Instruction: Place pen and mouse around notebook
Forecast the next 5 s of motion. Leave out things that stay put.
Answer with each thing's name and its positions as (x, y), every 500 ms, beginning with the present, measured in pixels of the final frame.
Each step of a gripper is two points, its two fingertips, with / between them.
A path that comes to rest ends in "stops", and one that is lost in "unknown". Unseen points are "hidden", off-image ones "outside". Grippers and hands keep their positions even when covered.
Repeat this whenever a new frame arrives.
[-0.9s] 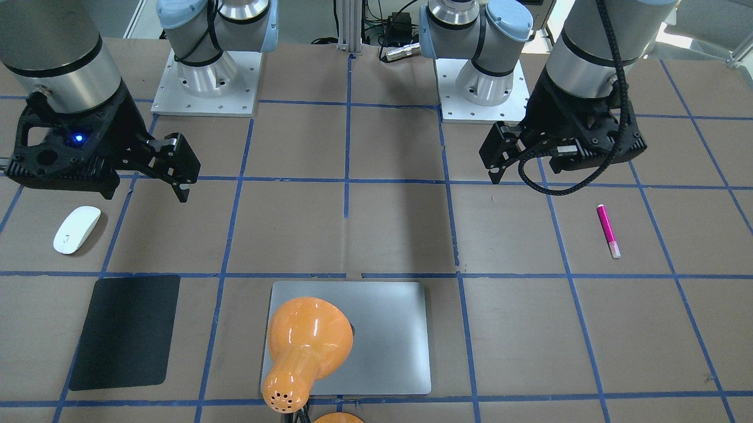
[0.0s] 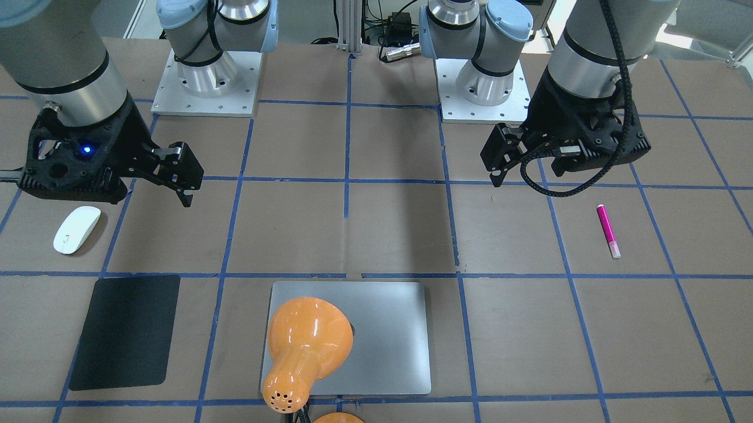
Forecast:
white computer mouse: (77, 229) (77, 229) (77, 229) (77, 229) (77, 229) (76, 229) (75, 230) (73, 230) (75, 244) (88, 294) (99, 318)
pink pen: (608, 231) (608, 231) (608, 231) (608, 231) (608, 231) (605, 232) (581, 236) (556, 239) (511, 239) (414, 231) (367, 225)
robot's left gripper: (552, 173)/(496, 183) (554, 167)/(497, 177) (586, 195)/(538, 209) (616, 239)/(575, 243) (627, 238)/(590, 236) (620, 238)/(593, 237) (609, 240)/(602, 239) (599, 239)/(593, 241) (509, 250)/(506, 255) (409, 234)/(408, 240) (362, 221)/(361, 227)
robot's right gripper: (187, 201)/(121, 198) (183, 196)/(120, 192) (141, 209)/(81, 209) (88, 226)/(36, 227) (89, 227)/(43, 228) (94, 220)/(52, 219) (99, 223)/(58, 222) (99, 228)/(60, 227) (84, 236)/(56, 235) (94, 284)/(59, 287) (127, 313)/(93, 319)

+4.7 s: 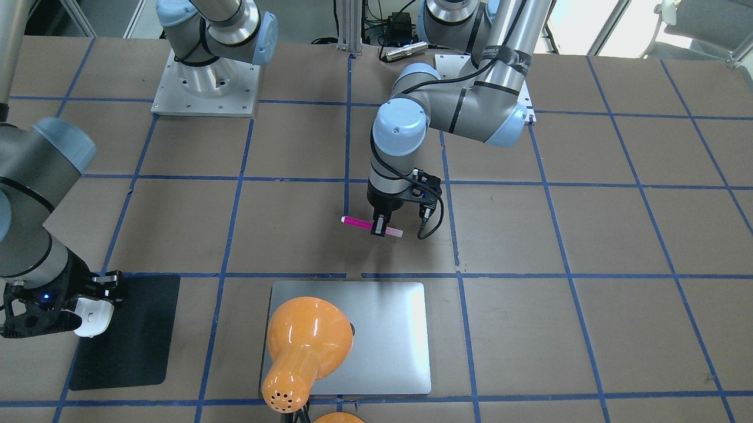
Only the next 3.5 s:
white computer mouse: (93, 315) (104, 320) (115, 325) (125, 329) stops
pink pen: (372, 227) (363, 224) (354, 221) (346, 219) stops
robot's left gripper: (383, 228)/(381, 234) (356, 218)/(354, 224) (354, 219)/(350, 232) (370, 208)/(345, 239) (453, 177)/(408, 193) (554, 160)/(498, 163) (571, 155)/(514, 158) (570, 154)/(514, 157)
robot's right gripper: (116, 300)/(82, 305) (134, 317)/(101, 323) (142, 320)/(110, 325) (143, 327)/(92, 332) (159, 320)/(101, 328) (228, 252)/(168, 256) (231, 168)/(169, 172) (213, 176)/(149, 180)

